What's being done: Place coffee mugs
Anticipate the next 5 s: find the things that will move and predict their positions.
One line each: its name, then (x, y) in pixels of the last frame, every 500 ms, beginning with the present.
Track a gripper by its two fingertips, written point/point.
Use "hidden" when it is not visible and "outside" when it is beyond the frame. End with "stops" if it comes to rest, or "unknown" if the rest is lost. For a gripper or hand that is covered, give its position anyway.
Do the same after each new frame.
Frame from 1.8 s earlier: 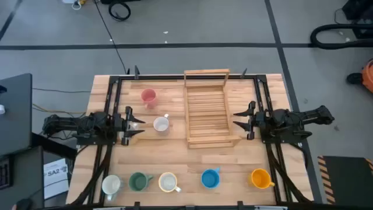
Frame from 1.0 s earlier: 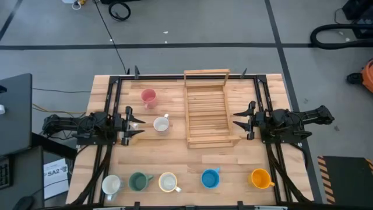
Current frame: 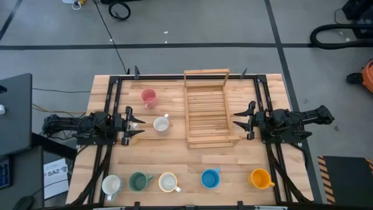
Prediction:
robot's left gripper: (146, 123)/(145, 130) (146, 123)/(145, 130) (146, 123)/(145, 130) (137, 112)/(136, 120) (140, 95)/(143, 100) (138, 93)/(143, 96) (135, 101)/(140, 102) (138, 103)/(144, 105) (143, 104)/(149, 106) (144, 106)/(149, 109) (146, 107)/(148, 107)

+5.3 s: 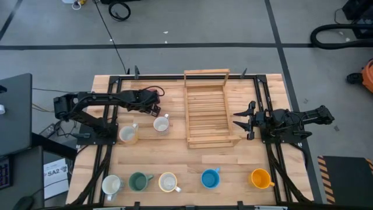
pink mug: (152, 99) (163, 92) (179, 81) (194, 79) (199, 82) (198, 86) (196, 89) stops
robot's left gripper: (148, 106)/(149, 107) (156, 100)/(157, 101) (170, 85)/(171, 86) (187, 83)/(188, 84) (187, 88)/(188, 89) (186, 91)/(187, 92) (186, 92)/(187, 93) stops

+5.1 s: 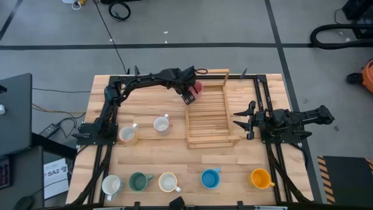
robot's left gripper: (185, 91)/(188, 95) (184, 88)/(187, 93) (186, 99)/(188, 105) (179, 108)/(181, 114) stops
robot's right gripper: (233, 121)/(233, 114) (236, 117)/(236, 110) (246, 117)/(243, 110) (246, 134)/(242, 128) (255, 161)/(253, 157) (263, 168)/(263, 163) (263, 171)/(264, 166) (261, 171)/(262, 166) stops

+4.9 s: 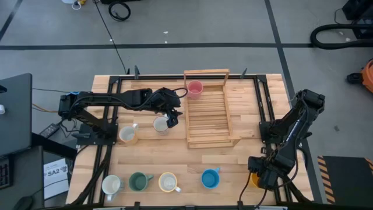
bright yellow mug: (261, 178) (261, 178) (259, 177) (258, 174) (256, 172) (240, 151) (227, 112) (221, 84) (220, 85) (219, 86) (218, 87)
robot's right gripper: (260, 174)/(261, 169) (260, 173)/(261, 169) (261, 172)/(261, 170) (259, 170)/(259, 169) (256, 165)/(256, 164) (242, 140)/(242, 139) (232, 101)/(232, 99) (225, 76)/(225, 74) (223, 76)/(223, 74) (220, 82)/(220, 81) (218, 83)/(218, 82)

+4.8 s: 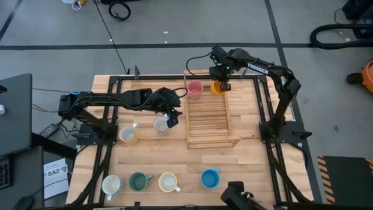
robot's left gripper: (180, 107)/(182, 113) (180, 107)/(182, 113) (180, 107)/(182, 113) (180, 107)/(182, 113) (180, 107)/(182, 113) (180, 107)/(182, 113) (180, 107)/(182, 113) (180, 107)/(182, 113) (177, 111)/(179, 117) (164, 115)/(166, 120) (155, 116)/(158, 121)
robot's right gripper: (219, 82)/(219, 82) (217, 84)/(216, 83) (217, 85)/(217, 83) (216, 84)/(216, 83) (216, 84)/(216, 81) (216, 84)/(215, 80) (217, 83)/(216, 79) (224, 81)/(224, 76) (226, 92)/(226, 86) (225, 101)/(224, 95) (226, 106)/(225, 100)

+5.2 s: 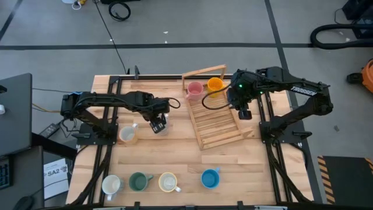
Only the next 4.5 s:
white patterned mug: (161, 125) (161, 125) (161, 125) (161, 125) (161, 126) (161, 127) (165, 123) (180, 110) (192, 98) (194, 102)
robot's left gripper: (154, 117)/(157, 122) (155, 118)/(158, 123) (156, 120)/(158, 124) (157, 121)/(157, 122) (157, 121)/(157, 122) (157, 121)/(157, 122) (163, 119)/(163, 119) (177, 105)/(177, 106) (191, 88)/(190, 88) (193, 94)/(193, 95)
robot's right gripper: (231, 109)/(230, 104) (244, 113)/(244, 107) (252, 121)/(253, 116) (256, 127)/(257, 122) (251, 131)/(252, 126) (246, 136)/(247, 132) (246, 135)/(247, 130) (246, 131)/(246, 126) stops

